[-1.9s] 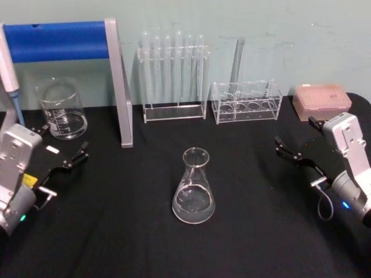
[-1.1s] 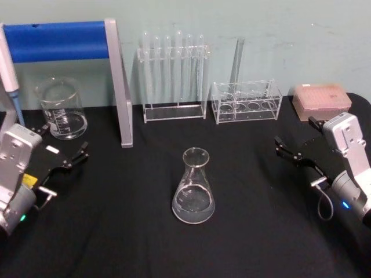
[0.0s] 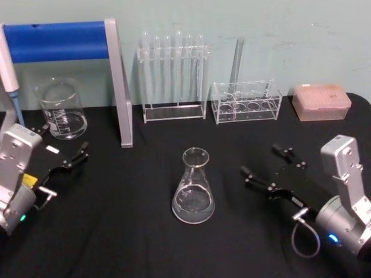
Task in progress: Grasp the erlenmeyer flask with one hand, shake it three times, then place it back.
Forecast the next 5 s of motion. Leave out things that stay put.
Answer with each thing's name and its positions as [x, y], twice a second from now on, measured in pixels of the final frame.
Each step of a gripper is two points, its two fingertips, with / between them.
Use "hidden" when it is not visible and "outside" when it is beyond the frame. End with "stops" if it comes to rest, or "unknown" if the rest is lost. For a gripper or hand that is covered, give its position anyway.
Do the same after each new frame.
glass erlenmeyer flask: [194, 189] [194, 189] [194, 189] [194, 189] [194, 189] [194, 189] [194, 189] [197, 186] [216, 159] [222, 145] [223, 145]
robot's right gripper: [244, 169]/[274, 147] [216, 178]/[243, 154] [195, 176]/[221, 151] [183, 173]/[208, 148] [178, 172]/[202, 147] [178, 172]/[202, 147] [182, 166]/[197, 151] [186, 163]/[198, 151] [205, 136]/[218, 125] [213, 119]/[227, 108] [213, 118]/[227, 108]

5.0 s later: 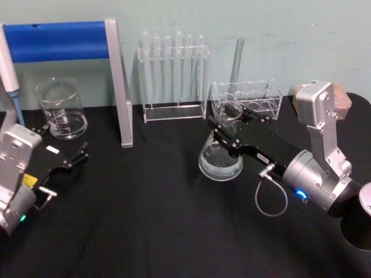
glass erlenmeyer flask: [223, 145] [221, 146] [220, 147] [216, 150] [205, 156] [187, 168] [169, 180] [212, 153] [259, 129] [245, 134] [198, 155]
robot's right gripper: [213, 118]/[227, 108] [212, 120]/[226, 109] [211, 121]/[225, 111] [210, 122]/[223, 112] [187, 134]/[201, 123] [143, 164]/[155, 149] [140, 168]/[152, 152] [200, 123]/[214, 113] [255, 101]/[271, 93] [243, 106]/[259, 99] [189, 127]/[203, 116]

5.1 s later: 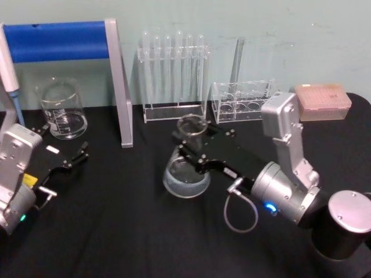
glass erlenmeyer flask: [188, 159] [167, 177] [178, 170] [204, 156] [229, 142] [228, 142] [188, 163] [180, 168] [216, 146] [260, 128] [264, 129]
robot's right gripper: [176, 134]/[189, 123] [144, 160]/[156, 146] [171, 140]/[185, 128] [230, 108]/[244, 99] [260, 98]/[276, 91] [214, 112]/[229, 103] [170, 138]/[184, 126] [158, 148]/[171, 135] [209, 117]/[223, 108] [257, 99]/[272, 92] [263, 99]/[279, 92]

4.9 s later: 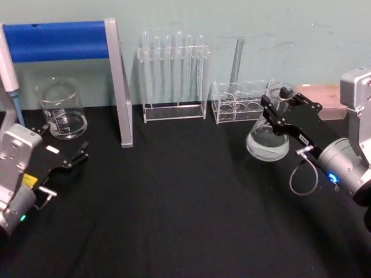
glass erlenmeyer flask: [271, 126] [235, 141] [214, 151] [209, 161] [207, 174] [205, 182] [205, 185] stops
robot's right gripper: [267, 98]/[282, 92] [230, 111]/[245, 103] [201, 125]/[215, 115] [200, 134]/[214, 124] [197, 148]/[210, 138] [194, 157]/[207, 147] [194, 160]/[207, 150] [194, 160]/[207, 150] [189, 164]/[212, 146] [188, 168]/[215, 146] [210, 188]/[237, 163]

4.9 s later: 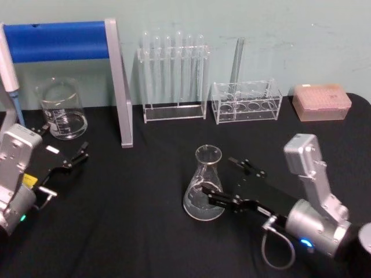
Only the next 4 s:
robot's right gripper: [204, 184]/[230, 160] [247, 179]/[276, 158] [263, 138]/[297, 121] [259, 140]/[290, 121] stops

